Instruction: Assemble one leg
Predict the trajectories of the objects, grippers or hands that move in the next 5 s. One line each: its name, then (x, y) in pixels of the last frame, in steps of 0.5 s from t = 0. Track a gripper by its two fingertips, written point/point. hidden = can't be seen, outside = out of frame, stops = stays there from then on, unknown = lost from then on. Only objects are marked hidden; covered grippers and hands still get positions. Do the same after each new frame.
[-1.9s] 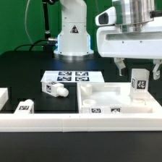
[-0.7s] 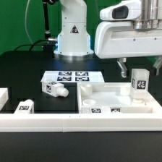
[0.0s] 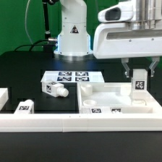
gripper: (133, 77)/(146, 76) (133, 76)/(145, 77) (133, 76)/(142, 78) (135, 76)/(140, 79) (131, 74)/(151, 79) (125, 76)/(154, 77) (124, 81)/(153, 78) (130, 80)/(147, 79) (132, 80)/(145, 80) (132, 79)/(143, 81) (134, 79)/(141, 82)

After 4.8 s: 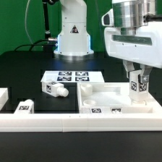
gripper: (133, 79)/(142, 82) (134, 79)/(141, 82) (129, 77)/(150, 83) (125, 79)/(154, 79) (126, 80)/(154, 78) (134, 79)/(147, 78) (133, 79)/(147, 80) (133, 79)/(143, 81) (135, 78)/(141, 82) (129, 77)/(151, 82) (124, 78)/(153, 80)

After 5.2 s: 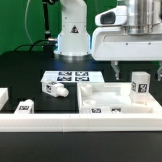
gripper: (123, 79)/(153, 79) (127, 81)/(155, 79) (135, 80)/(147, 80) (134, 80)/(147, 80) (135, 80)/(146, 82) (136, 80)/(145, 82) (129, 79)/(152, 84) (126, 80)/(155, 82) (128, 83)/(155, 81) (133, 83)/(148, 81) (135, 82)/(147, 82)

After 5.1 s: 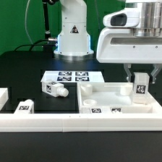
gripper: (135, 82)/(147, 82) (134, 81)/(146, 83) (135, 81)/(144, 83) (139, 82)/(141, 84) (135, 80)/(147, 85) (128, 81)/(151, 84) (127, 81)/(157, 83) (133, 82)/(150, 82) (134, 82)/(147, 82) (133, 81)/(144, 83) (133, 81)/(141, 84)

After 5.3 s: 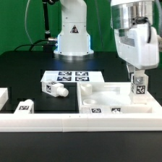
white table leg with marker tags: (139, 89) (139, 90) (139, 90) (139, 90) (139, 90) (139, 89) (138, 89) (138, 89) (137, 89) (134, 90) (132, 90)
white square tabletop: (114, 98) (114, 98) (114, 98) (114, 98) (114, 98) (114, 98) (114, 98) (114, 98) (112, 97) (110, 97) (108, 97)
gripper: (134, 80)/(138, 83) (138, 81)/(137, 84) (135, 79)/(141, 86) (128, 77)/(149, 83) (124, 79)/(152, 81) (130, 80)/(147, 81) (133, 80)/(145, 81) (135, 79)/(143, 82) (138, 79)/(140, 83) (136, 80)/(134, 83) (135, 77)/(139, 84)

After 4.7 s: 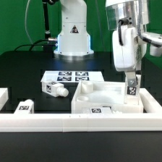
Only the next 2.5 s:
white table leg with marker tags: (132, 90) (132, 90) (132, 90) (132, 90) (130, 89) (122, 89)
white square tabletop: (108, 97) (108, 97) (108, 97) (108, 97) (107, 96) (102, 94)
gripper: (137, 79)/(134, 84) (132, 77)/(141, 85) (125, 77)/(148, 83) (122, 80)/(145, 82) (124, 80)/(137, 82) (117, 80)/(129, 82)

